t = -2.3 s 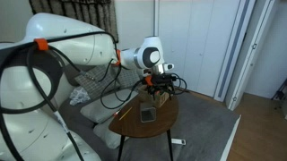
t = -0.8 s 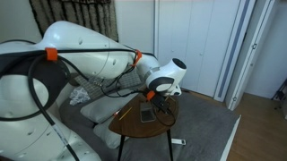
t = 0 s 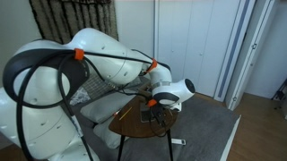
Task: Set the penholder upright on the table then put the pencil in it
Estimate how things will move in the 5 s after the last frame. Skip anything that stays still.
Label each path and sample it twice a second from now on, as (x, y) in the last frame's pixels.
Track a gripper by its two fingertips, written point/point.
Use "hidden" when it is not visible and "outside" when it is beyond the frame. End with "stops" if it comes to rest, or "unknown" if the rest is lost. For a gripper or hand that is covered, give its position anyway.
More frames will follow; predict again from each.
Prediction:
gray mesh penholder: (148, 112) (148, 112) (148, 112) (148, 113) (148, 115) (146, 116) (143, 117) stops
black robot gripper: (143, 107)/(153, 110) (142, 108)/(150, 111) (143, 108)/(149, 111) (143, 109)/(149, 112) (142, 109)/(149, 112) (139, 107)/(148, 110) (135, 104)/(146, 107) (129, 98)/(143, 101) (127, 99)/(140, 103) (125, 101)/(137, 105) (123, 103)/(134, 107)

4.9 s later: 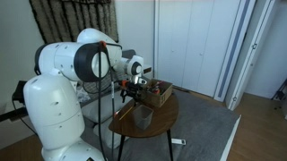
yellow pencil: (126, 113) (126, 114) (127, 114) (128, 114) (126, 106) (125, 98) (134, 100) (137, 100) (138, 102) (140, 104) (141, 106)
black robot gripper: (123, 102)/(135, 106) (126, 105)/(134, 108) (129, 107)/(134, 109) (131, 108)/(133, 109) (129, 98)/(131, 99) (128, 89)/(130, 90) (136, 91)/(138, 91) (138, 91)/(140, 91) (139, 93)/(141, 93) (139, 95)/(141, 95) (139, 96)/(142, 97)

